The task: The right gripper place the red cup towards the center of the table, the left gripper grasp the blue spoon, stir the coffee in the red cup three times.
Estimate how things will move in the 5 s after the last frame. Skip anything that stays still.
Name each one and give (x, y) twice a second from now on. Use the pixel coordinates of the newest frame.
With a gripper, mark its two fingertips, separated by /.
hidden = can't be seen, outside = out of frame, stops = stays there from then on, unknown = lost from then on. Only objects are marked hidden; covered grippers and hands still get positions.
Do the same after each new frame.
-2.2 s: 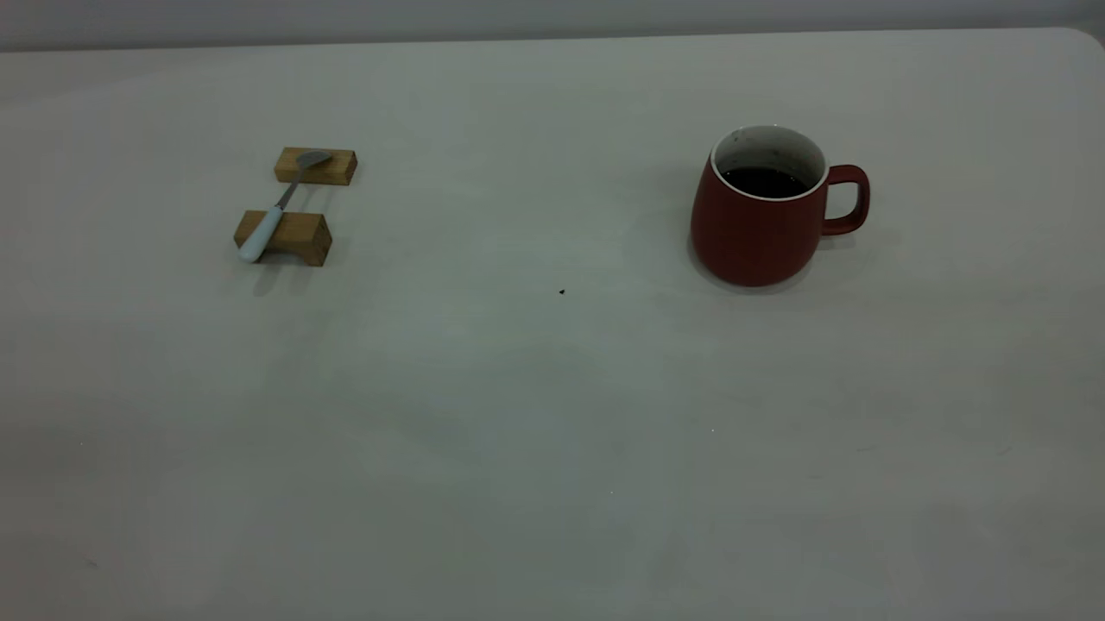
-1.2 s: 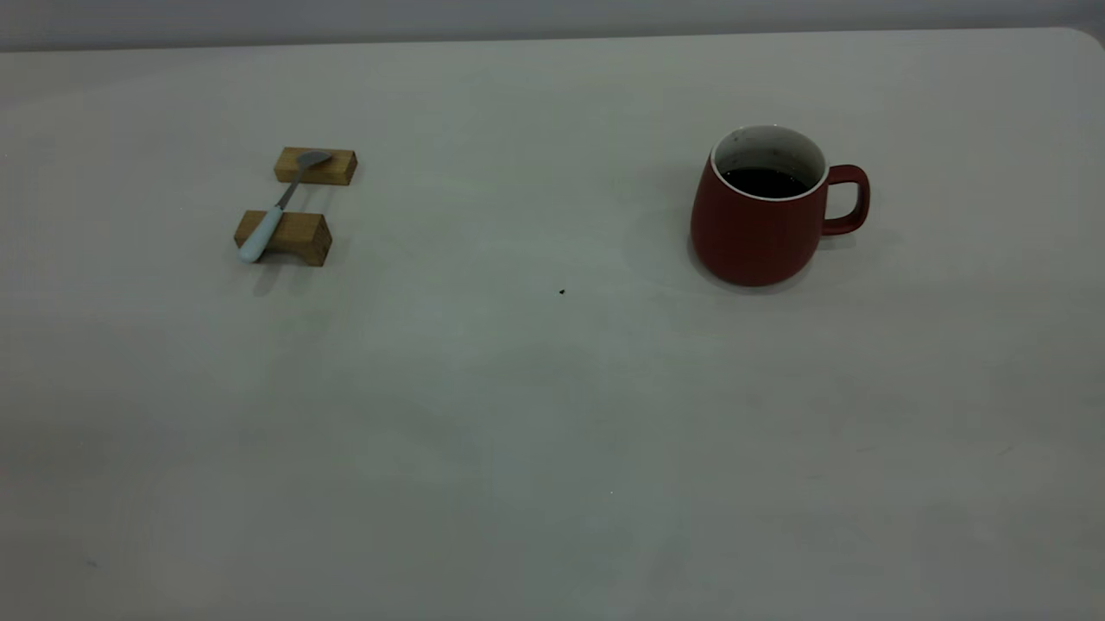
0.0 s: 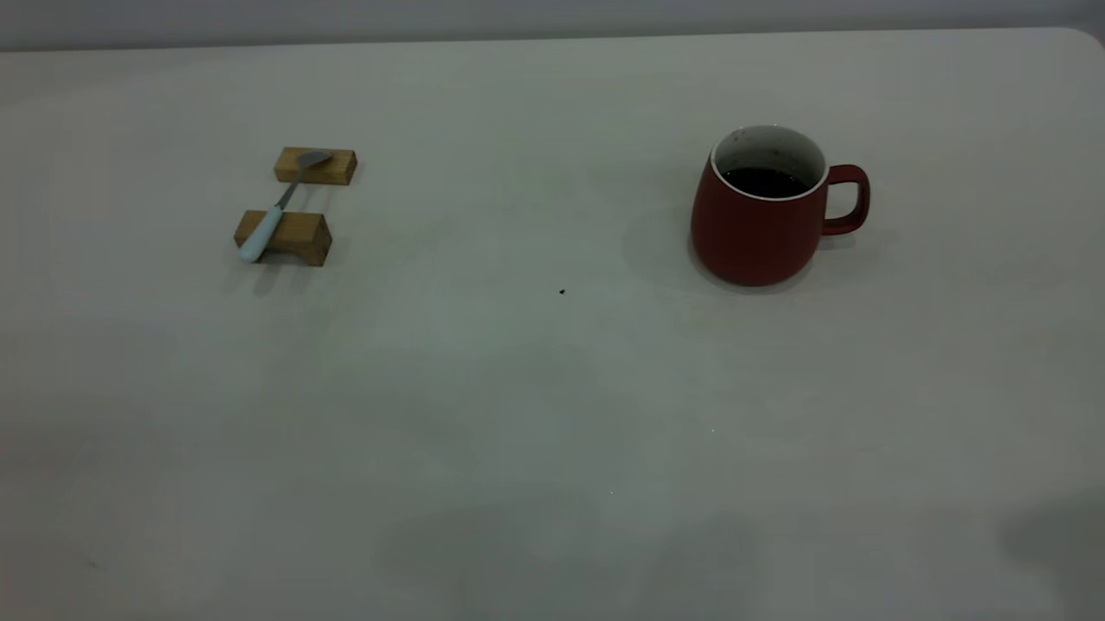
red cup: (770, 205) (770, 205) (770, 205) (770, 205) (769, 205) (756, 205) (716, 203) (640, 211) (596, 214) (585, 216) (585, 216)
robot's right gripper: outside outside (963, 187)/(982, 138) (898, 201)/(906, 151) (868, 210)/(873, 161) (825, 220)/(825, 171) (773, 222)/(775, 179) (692, 225)/(696, 180) (636, 225)/(646, 180) outside outside

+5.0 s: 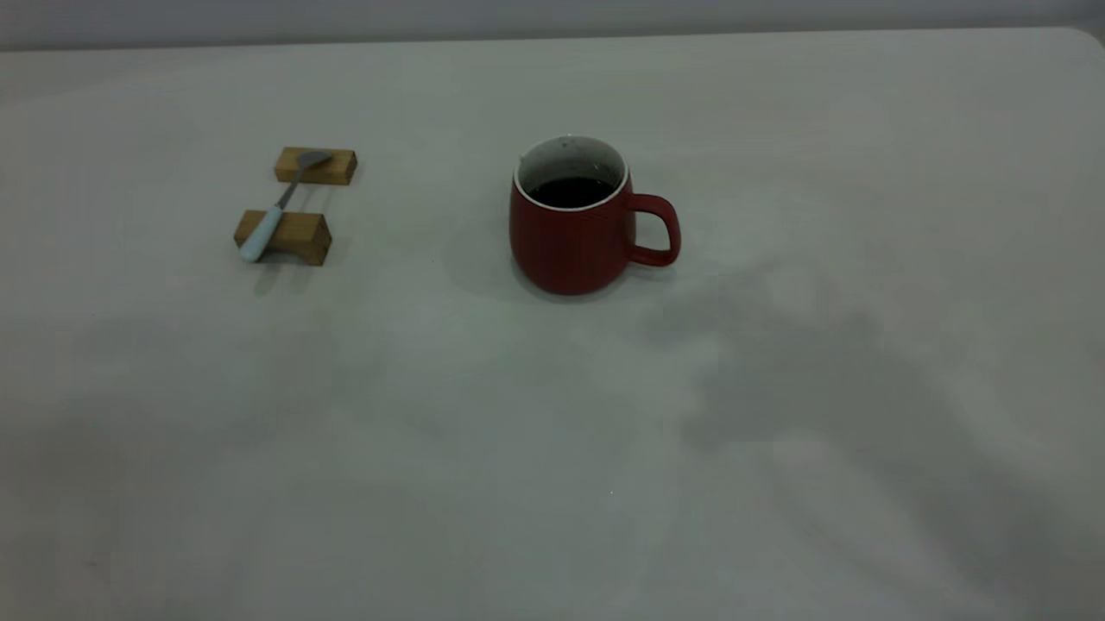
blue-handled spoon: (281, 207) (281, 207) (281, 207) (281, 207) (281, 207) (281, 207) (281, 207) (281, 207) (281, 207) (281, 207) (311, 186)
robot's left gripper: outside outside outside outside outside outside outside outside (129, 153)/(214, 154) (213, 253)/(281, 259) (256, 248)/(275, 250)

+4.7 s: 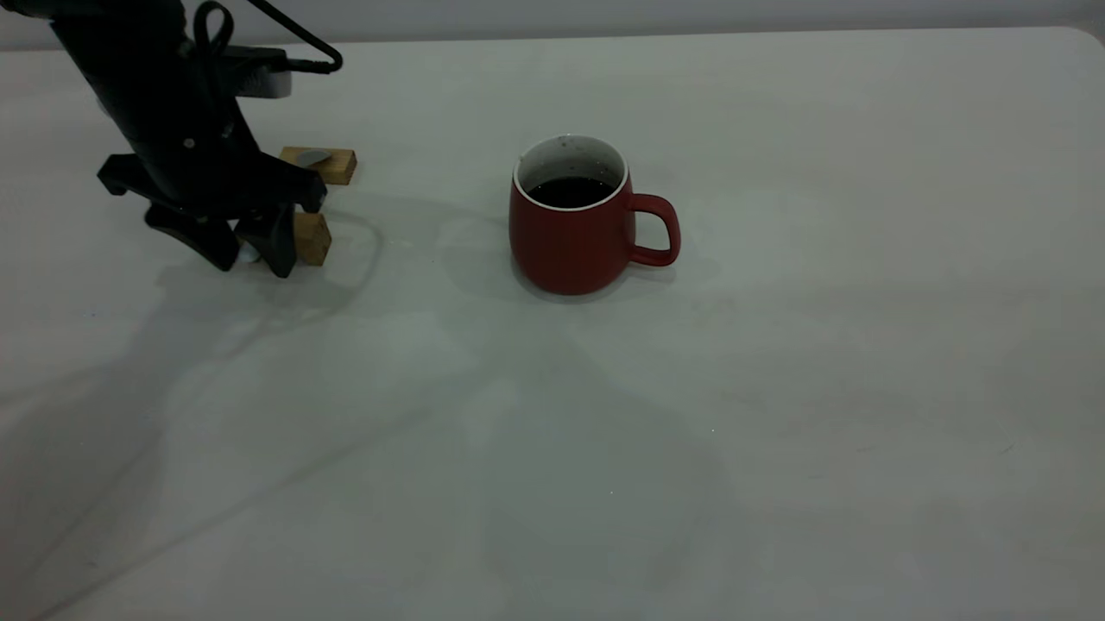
blue-handled spoon: (281, 207) (328, 175) (489, 40) (570, 33) (589, 93) (560, 136) (596, 143) (598, 130) (583, 148) (580, 152) (566, 181)
robot's left gripper: (234, 261)/(288, 267) (265, 234)/(287, 231) outside outside (612, 12)/outside (592, 91)/(595, 74) (618, 99)/(618, 87) (601, 105)/(604, 86) (606, 121)/(609, 108) (611, 104)/(614, 84) (596, 143)/(599, 128)

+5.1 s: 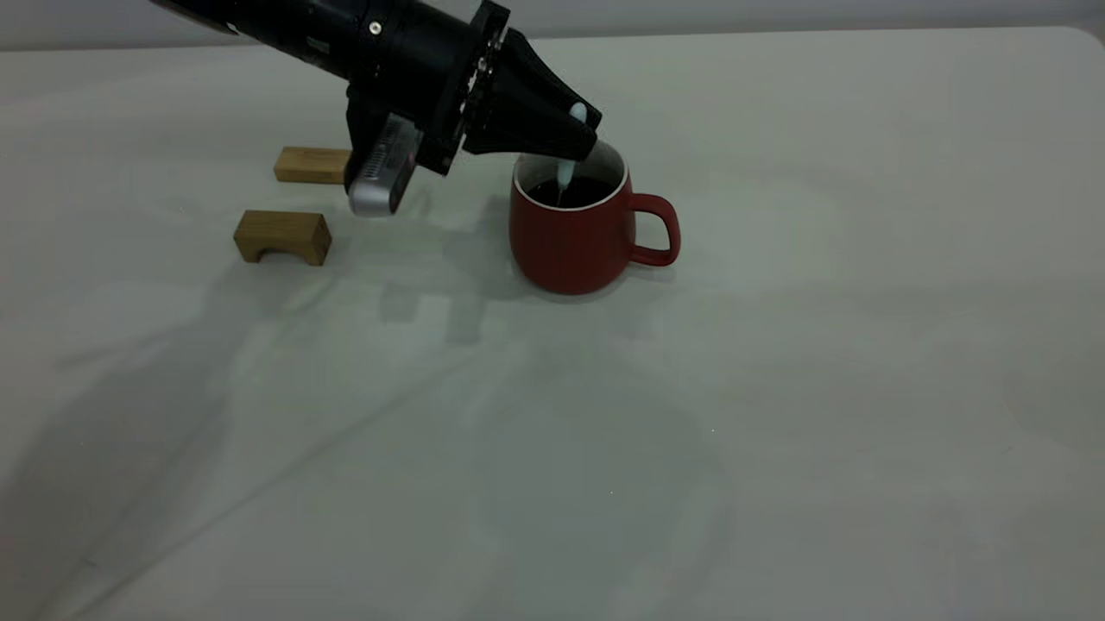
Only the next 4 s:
blue-handled spoon: (563, 188) (568, 167) (578, 195) (592, 192) (585, 202) stops
robot's left gripper: (591, 149)/(595, 134) (603, 124)/(608, 106) (603, 132)/(615, 91) (555, 130)/(593, 54) outside outside outside outside outside

